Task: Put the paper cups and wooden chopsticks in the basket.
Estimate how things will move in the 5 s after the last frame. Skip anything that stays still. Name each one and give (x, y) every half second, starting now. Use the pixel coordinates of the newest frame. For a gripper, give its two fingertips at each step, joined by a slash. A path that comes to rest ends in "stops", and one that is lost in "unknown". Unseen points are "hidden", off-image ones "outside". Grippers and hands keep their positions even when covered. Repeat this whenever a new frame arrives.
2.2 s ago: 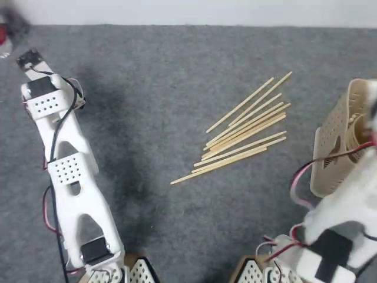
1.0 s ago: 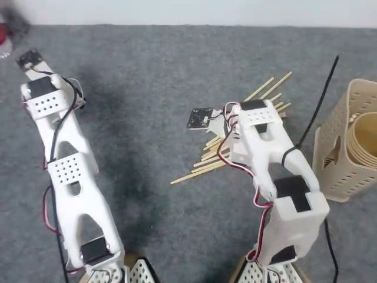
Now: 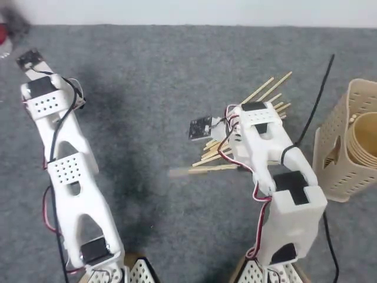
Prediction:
wooden chopstick: (220, 168) hidden hidden hidden hidden hidden hidden (364, 56) hidden hidden hidden
wooden chopstick: (238, 166) hidden hidden hidden hidden hidden hidden (362, 62) hidden hidden hidden
right gripper: (240, 168)/(240, 163) (279, 119)/(280, 114) (318, 70)/(321, 65) outside outside outside outside (362, 61)/(368, 62) (373, 60)/(375, 62) (376, 63)/(376, 65) (376, 73)/(376, 76)

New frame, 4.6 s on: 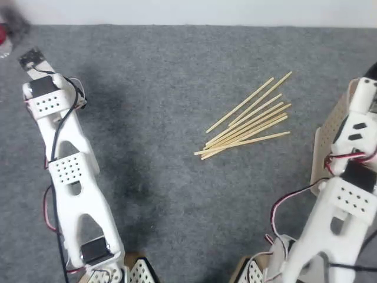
wooden chopstick: (242, 143) (242, 143) (242, 143) (242, 143) (240, 136) (242, 123) (257, 89) hidden hidden hidden hidden
wooden chopstick: (244, 137) (244, 137) (244, 137) (244, 137) (243, 133) (245, 123) (258, 91) hidden hidden hidden hidden
wooden chopstick: (243, 134) (243, 134) (243, 134) (243, 134) (242, 130) (244, 120) (257, 87) hidden hidden hidden hidden
right gripper: (376, 64)/(376, 66) (376, 75)/(376, 79) (371, 68)/(376, 80) (249, 127)/(265, 111) (245, 131)/(253, 117) (246, 127)/(247, 116) (259, 93)/(262, 85) (325, 55)/(331, 53) (360, 48)/(372, 49) (350, 63)/(372, 65) (340, 78)/(371, 81)

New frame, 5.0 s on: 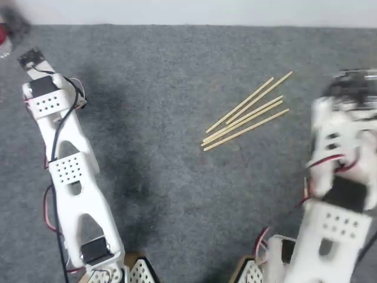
wooden chopstick: hidden hidden hidden hidden hidden hidden hidden (356, 83) (371, 94) hidden hidden
right gripper: (340, 78)/(371, 81) (328, 125)/(350, 125) (315, 171)/(329, 168) (308, 196)/(316, 191) (309, 186)/(315, 183) (310, 177)/(315, 175) (331, 121)/(338, 120) (353, 76)/(361, 77) (373, 70)/(376, 73) (376, 57)/(376, 60) outside

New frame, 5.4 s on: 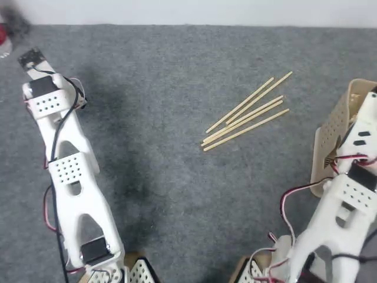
left gripper: (73, 111)/(82, 106) (73, 111)/(82, 106) (73, 111)/(82, 106) (73, 111)/(82, 106) (73, 111)/(82, 106) (73, 111)/(82, 106) (73, 111)/(82, 106) (75, 111)/(84, 106) (91, 105)/(101, 100) (116, 91)/(126, 88) (116, 89)/(127, 87)
right gripper: (376, 83)/(376, 90) (329, 74)/(367, 75) (247, 101)/(270, 91) (227, 131)/(246, 117) (223, 144)/(242, 130) (223, 144)/(242, 129) (223, 144)/(242, 129) (220, 146)/(238, 131) (215, 149)/(230, 132) (229, 138)/(238, 119) (236, 137)/(241, 118)

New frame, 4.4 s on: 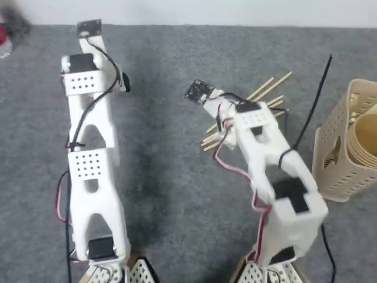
wooden chopstick: (246, 130) (249, 131) (252, 132) (252, 133) (252, 133) (254, 140) (255, 144) stops
wooden chopstick: (242, 123) (243, 123) (244, 123) (244, 126) (244, 126) (246, 118) hidden hidden hidden hidden (358, 117)
wooden chopstick: (243, 119) (243, 119) (244, 120) (242, 125) (242, 125) (245, 117) hidden hidden hidden hidden (348, 120)
left gripper: (115, 91)/(126, 88) (116, 90)/(127, 87) (119, 91)/(130, 89) (132, 108)/(141, 106) (134, 111)/(144, 109) stops
right gripper: (227, 139)/(238, 119) (235, 137)/(241, 118) (240, 136)/(243, 117) (241, 131)/(243, 122) (242, 129)/(243, 122) (244, 121)/(245, 114) (302, 76)/(305, 71) outside (376, 58)/(376, 60) (376, 65)/(376, 68) (303, 95)/(315, 87)

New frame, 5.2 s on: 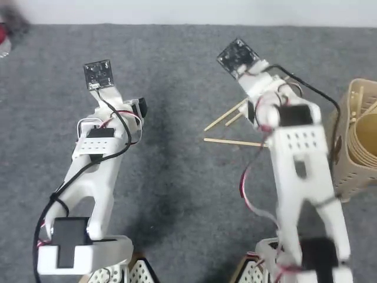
wooden chopstick: (259, 100) (259, 100) (259, 99) (255, 97) (258, 91) (303, 62) hidden hidden hidden hidden hidden
wooden chopstick: (240, 105) (240, 105) (240, 105) (239, 107) (238, 115) stops
right gripper: (253, 112)/(273, 97) (249, 85)/(270, 88) (245, 95)/(263, 101) (247, 95)/(259, 99) (255, 90)/(261, 91) (300, 62)/(306, 63) (340, 41)/(344, 43) (376, 27)/(376, 29) (376, 38)/(376, 41) (376, 46)/(376, 49) outside

